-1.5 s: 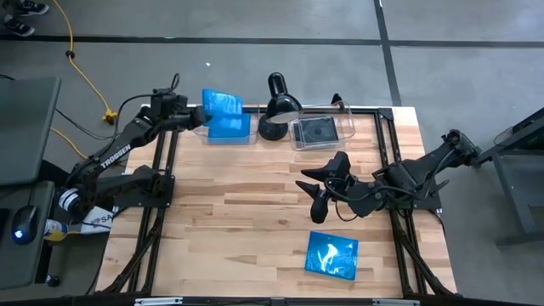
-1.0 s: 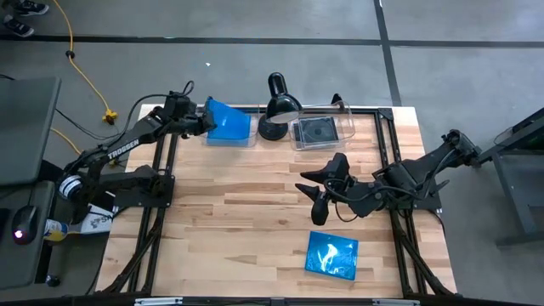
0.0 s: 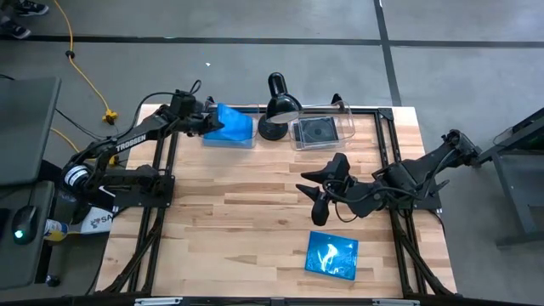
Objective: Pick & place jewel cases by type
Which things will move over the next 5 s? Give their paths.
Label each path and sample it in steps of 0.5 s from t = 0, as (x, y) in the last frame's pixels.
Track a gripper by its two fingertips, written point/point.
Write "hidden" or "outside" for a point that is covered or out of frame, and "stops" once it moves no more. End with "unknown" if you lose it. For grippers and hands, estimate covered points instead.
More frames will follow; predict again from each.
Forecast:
robot's left gripper: (219, 127)/(225, 125) (217, 125)/(227, 123) (210, 118)/(222, 120) (227, 116)/(230, 124) (242, 132)/(234, 148) (253, 165)/(245, 184) (266, 193)/(259, 212) (275, 213)/(271, 231) (285, 221)/(283, 238) (277, 235)/(278, 250) (278, 232)/(280, 247)
robot's right gripper: (296, 185)/(301, 176) (296, 187)/(301, 178) (296, 188)/(300, 179) (297, 183)/(302, 174) (296, 178)/(301, 169) (312, 169)/(317, 161) (343, 187)/(348, 182) (365, 211)/(372, 207) (369, 246)/(376, 242) (358, 258)/(365, 255) (356, 263)/(363, 261)

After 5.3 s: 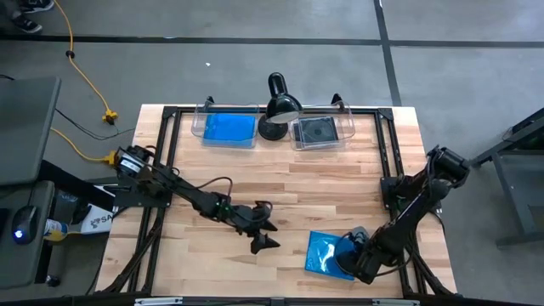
blue jewel case: (332, 255) (329, 254) (325, 254) (313, 261) (300, 256) (293, 246) (292, 238) (292, 227) stops
robot's left gripper: (278, 233)/(280, 248) (275, 236)/(278, 251) (275, 236)/(278, 251) (273, 242)/(275, 255) (269, 247)/(273, 260) (271, 240)/(277, 252) (270, 225)/(279, 236) (275, 204)/(284, 213) (275, 208)/(283, 219) (270, 215)/(277, 226) (275, 218)/(278, 224)
robot's right gripper: (353, 263)/(360, 260) (346, 258)/(353, 256) (341, 253)/(348, 251) (328, 259)/(335, 257) (312, 245)/(319, 243) (303, 228)/(310, 227) stops

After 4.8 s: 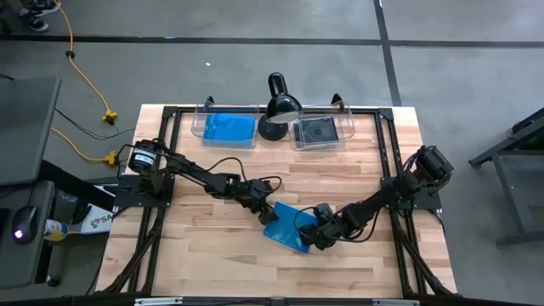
blue jewel case: (291, 227) (291, 230) (291, 231) (286, 225) (262, 211) (223, 200) stops
robot's left gripper: (273, 216)/(278, 224) (274, 222)/(276, 227) (274, 221)/(277, 226) (276, 217)/(279, 222) (297, 211)/(295, 217) (291, 204)/(289, 211) (236, 182)/(241, 189) (211, 194)/(218, 199) (197, 197)/(204, 201) (198, 200)/(205, 203) (190, 201)/(198, 204)
robot's right gripper: (306, 229)/(313, 227) (306, 229)/(313, 227) (305, 228)/(312, 227) (306, 229)/(313, 227) (299, 224)/(305, 222) (299, 226)/(305, 224) (293, 227)/(298, 224) (274, 213)/(279, 211) (270, 207)/(274, 204) (267, 196)/(271, 193) (267, 192)/(271, 190)

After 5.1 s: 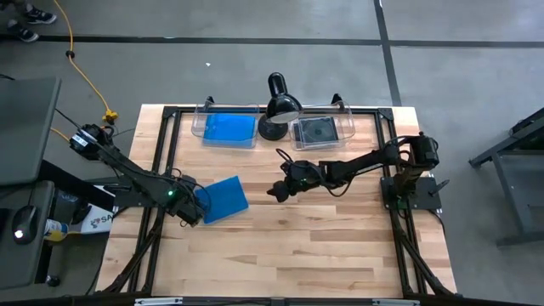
blue jewel case: (221, 200) (221, 200) (223, 200) (235, 199) (245, 198) (248, 198) stops
robot's left gripper: (185, 198)/(193, 202) (182, 200)/(190, 204) (187, 198)/(194, 203) (208, 197)/(215, 201) (214, 197)/(221, 201) (216, 197)/(223, 201) (217, 197)/(224, 201) (222, 194)/(229, 199) stops
robot's right gripper: (267, 192)/(271, 190) (267, 187)/(271, 185) (267, 185)/(271, 184) (268, 183)/(272, 181) (282, 190)/(287, 188) (271, 197)/(277, 194) (271, 201)/(276, 199) (269, 203)/(275, 201) (264, 203)/(270, 200) (259, 205)/(263, 202) (259, 202)/(263, 200)

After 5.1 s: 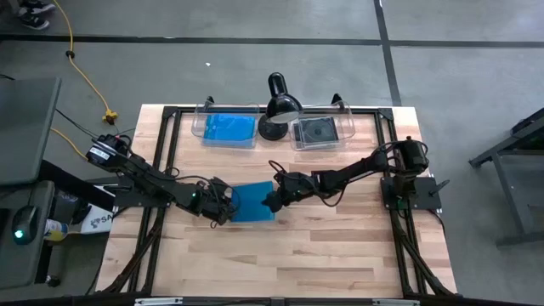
blue jewel case: (251, 201) (252, 195) (254, 189) (258, 184) (262, 183) (269, 183) (271, 165) (267, 174) (263, 183) (260, 191) (258, 196)
robot's left gripper: (226, 195)/(232, 200) (218, 192)/(225, 198) (219, 177)/(224, 184) (226, 169)/(228, 177) (228, 168)/(228, 177) (222, 158)/(221, 168) (222, 155)/(221, 164) (221, 156)/(219, 163) (221, 159)/(217, 164) (226, 174)/(222, 178) (226, 178)/(222, 181)
robot's right gripper: (261, 202)/(263, 201) (264, 204)/(264, 204) (268, 193)/(268, 193) (277, 184)/(277, 184) (281, 190)/(281, 190) (291, 192)/(291, 192) (294, 163)/(294, 163) (288, 154)/(288, 154) (282, 175)/(282, 175) (283, 191)/(283, 191) (279, 192)/(279, 192)

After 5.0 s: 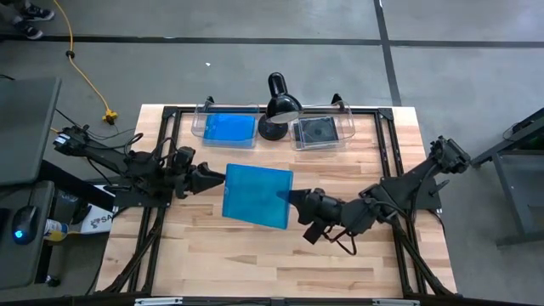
blue jewel case: (258, 196) (253, 193) (247, 195) (246, 182) (246, 181) (245, 181) (240, 173) (228, 154) (216, 135) (203, 115) (191, 95)
robot's left gripper: (226, 178)/(222, 181) (222, 182)/(216, 186) (223, 185)/(217, 190) (229, 187)/(224, 192) (227, 186)/(226, 187) (227, 183)/(226, 184) (228, 182)/(228, 184) (225, 162)/(225, 163) (205, 148)/(204, 149) (194, 133)/(194, 134) (177, 110)/(178, 112)
robot's right gripper: (279, 192)/(279, 192) (276, 190)/(276, 190) (270, 189)/(270, 189) (267, 179)/(267, 179) (268, 177)/(268, 177) (273, 160)/(273, 159) (309, 123)/(312, 119) (330, 121)/(335, 118) (306, 164)/(308, 161) (292, 202)/(292, 202) (287, 212)/(287, 212)

